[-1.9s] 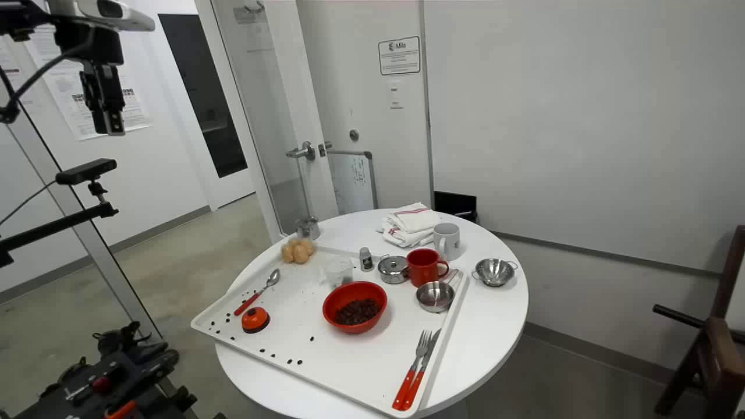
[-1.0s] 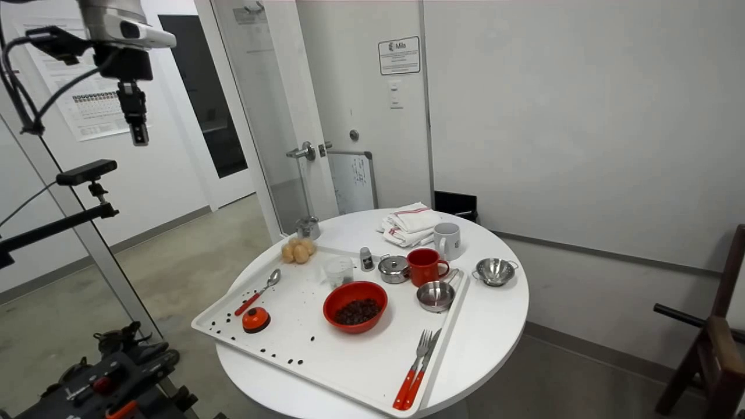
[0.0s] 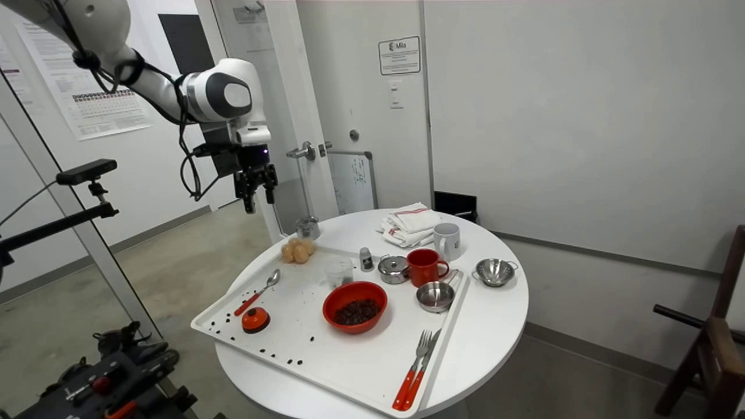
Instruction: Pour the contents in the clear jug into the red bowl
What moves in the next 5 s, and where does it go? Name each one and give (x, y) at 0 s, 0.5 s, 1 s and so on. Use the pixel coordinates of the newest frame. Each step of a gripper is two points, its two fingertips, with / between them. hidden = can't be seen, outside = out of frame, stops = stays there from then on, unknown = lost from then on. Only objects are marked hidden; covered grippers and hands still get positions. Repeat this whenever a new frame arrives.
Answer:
clear plastic jug: (338, 272) (338, 272) (338, 272) (338, 272) (338, 272) (338, 272) (338, 268) (328, 247) (317, 242) (304, 263) (300, 270)
gripper: (253, 212)/(272, 203) (258, 221)/(278, 212) (285, 244)/(303, 236) (303, 253)/(321, 244) (304, 265)/(319, 258) (310, 273)/(319, 269) (313, 272)/(318, 269) (305, 242)/(310, 240) (290, 235)/(296, 234) (277, 250)/(285, 249) (272, 254)/(281, 253)

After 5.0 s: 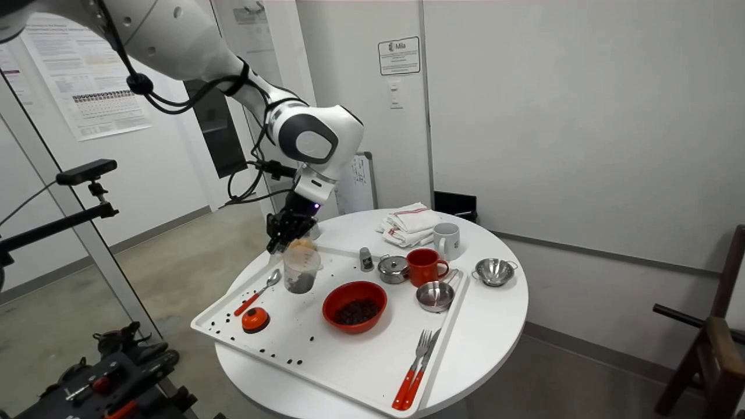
clear plastic jug: (300, 270) (303, 264) (310, 265) (318, 265) (326, 264) (332, 262) (322, 247) (317, 242) (315, 240) stops
gripper: (272, 254)/(281, 253) (279, 249)/(286, 249) (288, 243)/(294, 245) (289, 239)/(295, 239) (313, 242)/(321, 242) (313, 242)/(322, 241) (297, 225)/(307, 222) (291, 217)/(301, 214) (287, 219)/(295, 217) (302, 217)/(310, 215) (307, 212)/(314, 211)

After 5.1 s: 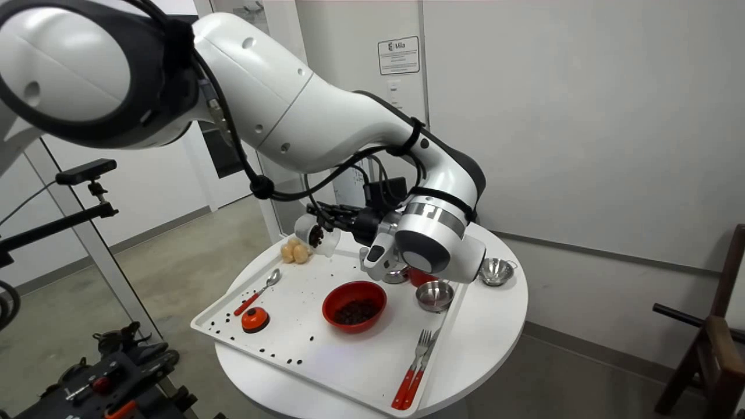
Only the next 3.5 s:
clear plastic jug: (315, 234) (310, 226) (308, 221) (306, 217) (305, 218) (302, 234) (296, 239) (303, 244)
gripper: (306, 211)/(314, 209) (305, 201)/(312, 200) (305, 198)/(312, 196) (305, 191)/(311, 189) (306, 189)/(312, 188) (297, 209)/(303, 208) (283, 215)/(288, 215) (280, 225)/(285, 225)

